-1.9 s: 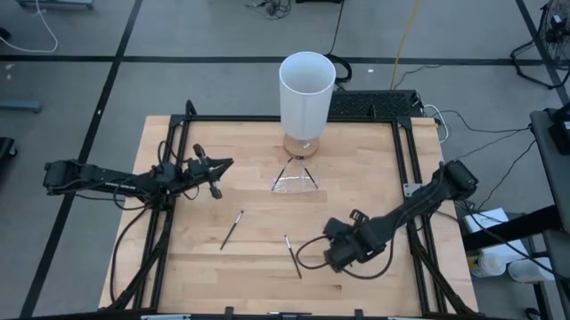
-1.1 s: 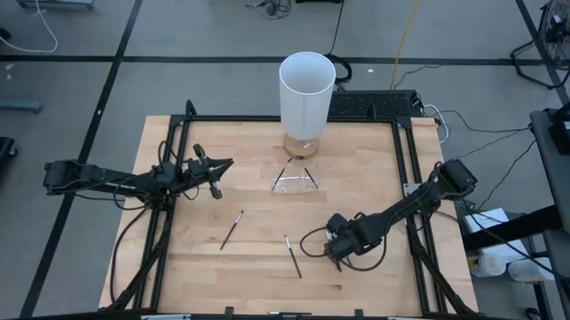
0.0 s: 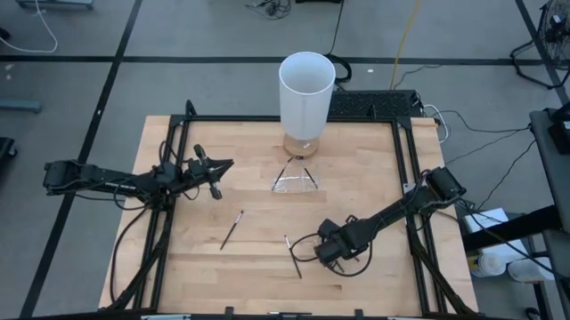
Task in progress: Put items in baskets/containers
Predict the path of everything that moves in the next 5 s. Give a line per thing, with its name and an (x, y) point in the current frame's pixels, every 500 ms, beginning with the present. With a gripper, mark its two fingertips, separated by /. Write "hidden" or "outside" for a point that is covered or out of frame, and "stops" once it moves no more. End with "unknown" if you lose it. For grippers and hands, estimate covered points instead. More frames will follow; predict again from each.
thin black makeup brush: (343, 247) hidden (326, 222) (293, 200) (302, 172) (307, 172) (311, 173) stops
robot's right gripper: (346, 244)/(346, 243) (342, 235)/(342, 235) (320, 218)/(320, 218) (282, 199)/(282, 199) (298, 164)/(298, 164) (309, 164)/(309, 164) (311, 165)/(311, 165) (312, 166)/(312, 165) (310, 167)/(312, 165) (307, 166)/(309, 163) (293, 209)/(294, 205)

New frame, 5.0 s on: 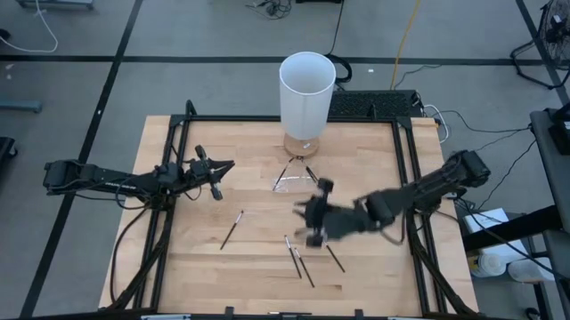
thin black makeup brush: (333, 254) hidden (333, 254) (333, 254) (333, 254) (333, 254) hidden (307, 227) (293, 202) (298, 170) (291, 172)
robot's right gripper: (293, 209)/(294, 205) (316, 249)/(316, 249) (327, 250)/(331, 243) (326, 251)/(332, 243) (329, 257)/(335, 250) (338, 253)/(339, 252) (334, 251)/(334, 250) (312, 234)/(312, 234) (280, 203)/(280, 203) (294, 162)/(294, 162) (286, 167)/(286, 167)

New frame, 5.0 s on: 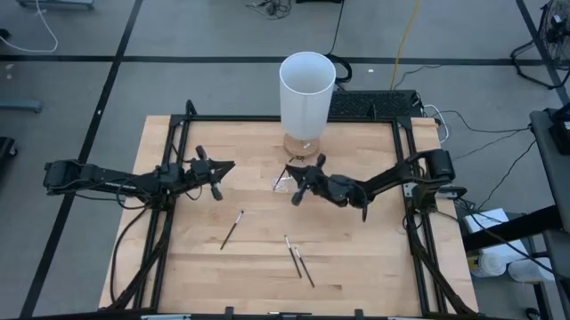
robot's right gripper: (286, 167)/(286, 167) (288, 170)/(288, 170) (292, 170)/(292, 170) (292, 173)/(292, 173) (291, 174)/(292, 172) (290, 171)/(293, 167) (295, 169)/(298, 166) (293, 182)/(293, 182) (301, 252)/(301, 252) (300, 257)/(300, 256) (299, 231)/(299, 231)

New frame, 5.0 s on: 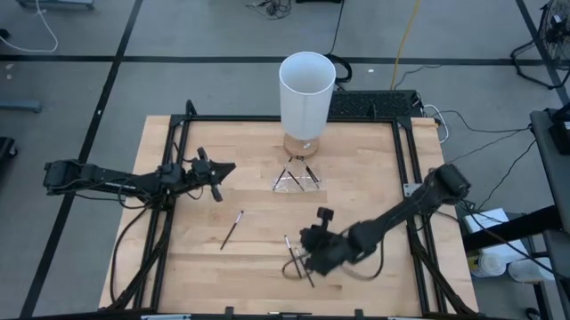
robot's left gripper: (235, 164)/(236, 166) (240, 174)/(241, 176) (232, 190)/(233, 191) (233, 216)/(235, 217) (230, 224)/(235, 230) (231, 218)/(238, 226) (231, 220)/(238, 227) (231, 221)/(237, 228) (228, 222)/(234, 229) (233, 225)/(236, 229) (236, 227)/(238, 229)
robot's right gripper: (299, 231)/(299, 231) (308, 181)/(308, 181) (331, 164)/(331, 164) (333, 174)/(333, 174) (334, 169)/(334, 169) (334, 168)/(334, 168) (334, 171)/(334, 171) stops

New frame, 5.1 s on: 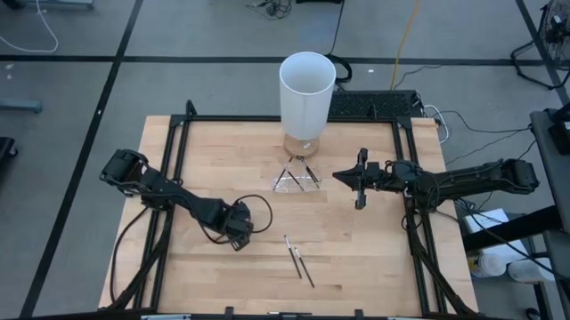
thin black makeup brush: (231, 228) (232, 228) (232, 228) (232, 228) (234, 228) (235, 225) (236, 222) stops
robot's left gripper: (236, 226)/(239, 230) (237, 228)/(238, 229) (238, 228)/(238, 229) (240, 228)/(240, 228) (243, 228)/(243, 229) (252, 230)/(252, 230) (269, 222)/(269, 222) (244, 205)/(247, 213) (241, 211)/(244, 219) (244, 217)/(244, 218) (249, 217)/(249, 218)

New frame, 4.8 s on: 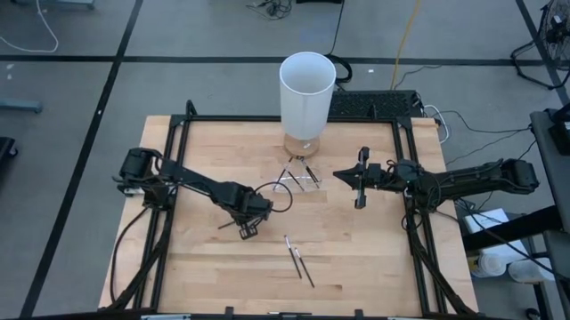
thin black makeup brush: (238, 220) (242, 218) (244, 217) (244, 217) (245, 217) (247, 216) (253, 212) hidden (294, 166) (280, 169) (279, 174)
robot's left gripper: (245, 217)/(245, 218) (255, 214)/(255, 214) (255, 213)/(256, 215) (246, 214)/(248, 221) (246, 217)/(247, 220) (247, 218)/(248, 219) (254, 212)/(254, 212) (268, 206)/(268, 206) (300, 167)/(300, 168) (278, 164)/(278, 164) (281, 172)/(281, 172)

